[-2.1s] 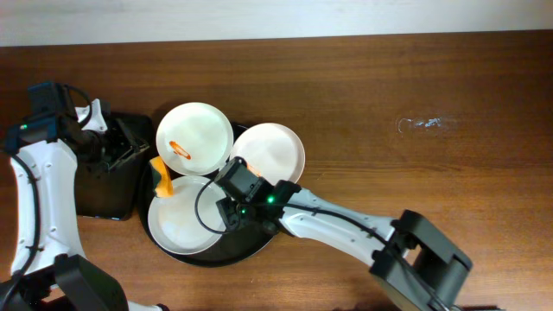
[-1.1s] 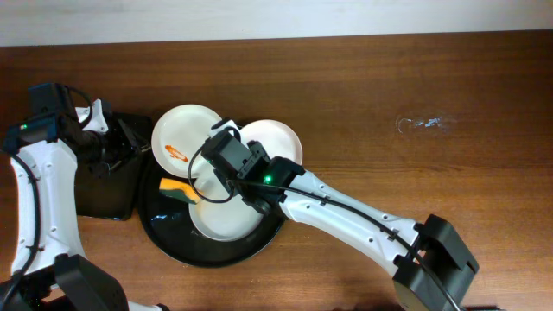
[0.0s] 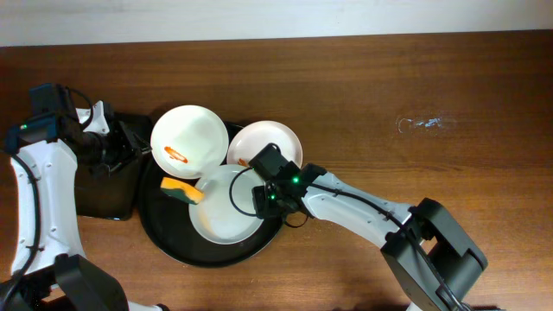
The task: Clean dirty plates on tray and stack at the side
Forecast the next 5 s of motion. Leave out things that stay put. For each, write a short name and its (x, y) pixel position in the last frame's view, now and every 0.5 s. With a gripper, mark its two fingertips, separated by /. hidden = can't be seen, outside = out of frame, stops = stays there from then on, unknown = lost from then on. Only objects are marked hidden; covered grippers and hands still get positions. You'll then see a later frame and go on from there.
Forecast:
pale grey plate: (227, 205) (221, 192) (212, 160) (221, 152) (348, 105) (416, 117) (409, 122) stops
pale pink plate: (264, 157) (264, 157) (264, 157) (264, 157) (264, 157) (264, 157) (264, 157) (264, 157) (264, 157) (270, 151) (284, 139)
pale green plate: (189, 142) (189, 142) (189, 142) (189, 142) (189, 142) (189, 142) (189, 142) (189, 142) (189, 142) (196, 137) (210, 127)
yellow and green sponge: (181, 190) (168, 212) (168, 212) (168, 212) (168, 212) (168, 212) (168, 212) (168, 212) (168, 212) (177, 206) (195, 194)
round black tray: (214, 194) (214, 194) (214, 194) (214, 194) (214, 194) (214, 194) (214, 194) (214, 194) (214, 194) (222, 188) (238, 175)
robot's left gripper: (139, 157)/(150, 147) (139, 157)/(150, 148) (139, 158)/(151, 149) (139, 158)/(151, 149) (138, 157)/(150, 147) (136, 155)/(148, 146) (110, 162)/(126, 153) stops
robot's right gripper: (262, 207)/(264, 206) (259, 158)/(259, 158) (247, 140)/(247, 140) (246, 137)/(247, 136) (396, 99)/(396, 99) (445, 125)/(470, 143) (283, 170)/(295, 167) (270, 213)/(287, 210) (284, 202)/(295, 202) (291, 194)/(295, 195) (318, 171)/(320, 172)

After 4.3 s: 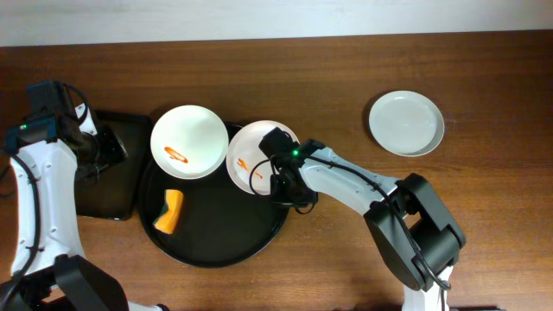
pale pink plate: (264, 157) (277, 145) (291, 132) (302, 122) stops
pale green plate: (189, 142) (203, 132) (218, 122) (229, 114) stops
yellow and green sponge: (168, 212) (186, 200) (204, 188) (219, 178) stops
round black tray: (214, 194) (231, 181) (247, 169) (260, 159) stops
rectangular black water tray: (102, 164) (102, 164) (102, 164) (104, 164) (114, 164) (123, 164) (124, 164) (122, 164) (122, 164) (127, 164) (135, 164)
robot's left gripper: (108, 163)/(125, 153) (110, 162)/(127, 152) (110, 162)/(127, 152) (117, 161)/(132, 157) (148, 165)/(154, 164) (168, 151)/(168, 150) (176, 142)/(178, 141) (166, 150)/(177, 147) (159, 163)/(162, 162) (168, 156)/(168, 156) (177, 158)/(177, 158)
robot's right gripper: (284, 203)/(291, 203) (302, 182)/(304, 183) (329, 162)/(337, 166) (337, 159)/(358, 165) (339, 170)/(361, 173) stops

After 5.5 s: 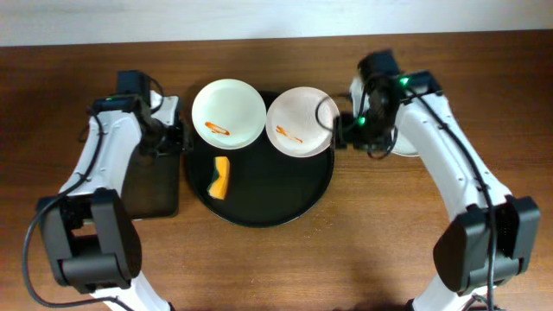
yellow and green sponge: (219, 178) (219, 179) (223, 167) hidden hidden (130, 167) (138, 169) (148, 171) (153, 173) (144, 177) (138, 180)
robot's left gripper: (181, 150)/(195, 149) (218, 169)/(241, 174) (226, 185)/(226, 185) (190, 157)/(190, 157) (116, 158)/(116, 158) (124, 165)/(135, 167) (121, 176)/(121, 176) (142, 164)/(142, 164) (157, 157)/(157, 157) (138, 174)/(138, 174) (127, 180)/(153, 168)
robot's right gripper: (332, 143)/(357, 145) (327, 129)/(367, 132) stops

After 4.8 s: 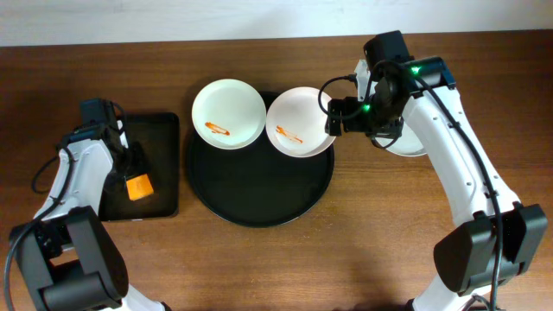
yellow and green sponge: (137, 180) (138, 181) (138, 183) (136, 180) (134, 177) (139, 184) (142, 182) (141, 185) (134, 172) (132, 162) (135, 163)
robot's left gripper: (122, 177)/(147, 167) (140, 177)/(140, 177) (137, 182)/(138, 181) (125, 176)/(150, 165) (126, 157)/(126, 157) (137, 177)/(139, 176) (142, 200)/(157, 193) (126, 183)/(149, 172) (135, 194)/(157, 183) (130, 159)/(130, 159) (141, 164)/(141, 164)
robot's right gripper: (327, 129)/(367, 131) (328, 129)/(368, 131) (328, 129)/(368, 131) (328, 129)/(368, 131) (328, 129)/(368, 131) (328, 129)/(368, 131) (328, 129)/(368, 131) (328, 129)/(368, 131) (328, 129)/(368, 131) (327, 126)/(366, 128) (322, 107)/(350, 97)

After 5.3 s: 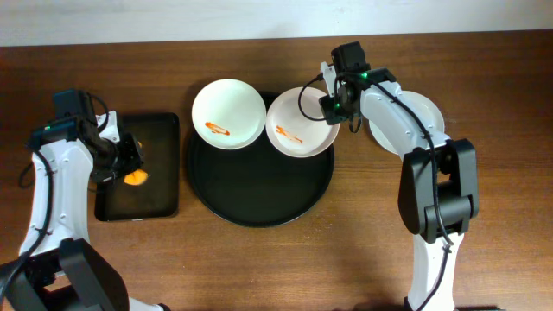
pale pink plate: (302, 122) (322, 131) (332, 137) (311, 159) (310, 161) (307, 162) (298, 167) (289, 161) (296, 156) stops
pale green plate: (229, 114) (222, 119) (222, 119) (222, 119) (222, 119) (222, 119) (222, 119) (218, 120) stops
yellow and green sponge: (135, 164) (133, 160) (132, 154) (132, 154) (136, 162) (169, 163) (242, 148) (276, 151) (284, 160) (288, 157) (288, 157)
robot's left gripper: (138, 165)/(138, 165) (137, 160)/(137, 160) (136, 154)/(136, 154) (136, 154)/(136, 154) (143, 170)/(143, 170) (147, 163)/(147, 163) (234, 134)/(234, 134) (280, 144)/(280, 144) (286, 161)/(286, 161) (294, 158)/(294, 158) (300, 153)/(300, 153)
robot's right gripper: (329, 114)/(339, 110) (354, 114)/(354, 114) (355, 127)/(355, 127) (284, 179)/(284, 179) (344, 129)/(370, 129) (338, 161)/(355, 161) (330, 167)/(330, 167) (320, 145)/(320, 145) (331, 154)/(331, 154) (338, 152)/(338, 152) (338, 153)/(339, 153)

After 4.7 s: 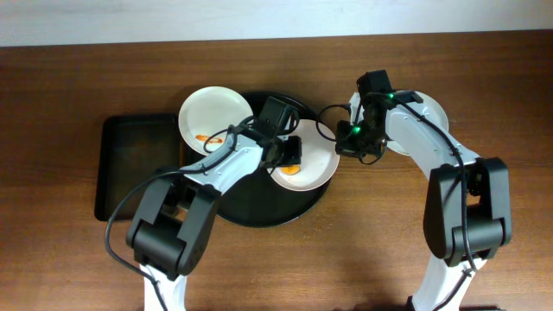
pale pink plate: (302, 155) (296, 161) (290, 168) (289, 169) (289, 169) (289, 169) (290, 168) (291, 168) (291, 168) (291, 168) (294, 160)
yellow and green sponge: (290, 156) (287, 158) (283, 159) (280, 161) (277, 163) (277, 158) (274, 156) (273, 162) (282, 155) (282, 154) hidden
robot's left gripper: (296, 158)/(296, 158) (297, 145)/(297, 145) (285, 163)/(285, 163) (285, 163)/(285, 163) (277, 169)/(277, 169) (276, 168)/(276, 168) (277, 145)/(277, 145) (268, 172)/(268, 172) (282, 168)/(282, 168) (278, 161)/(278, 161) (282, 137)/(282, 137)
robot's right gripper: (338, 152)/(338, 152) (338, 153)/(339, 153) (335, 154)/(336, 154) (315, 176)/(315, 176) (320, 175)/(320, 175) (320, 175)/(320, 175) (322, 174)/(322, 174) stops

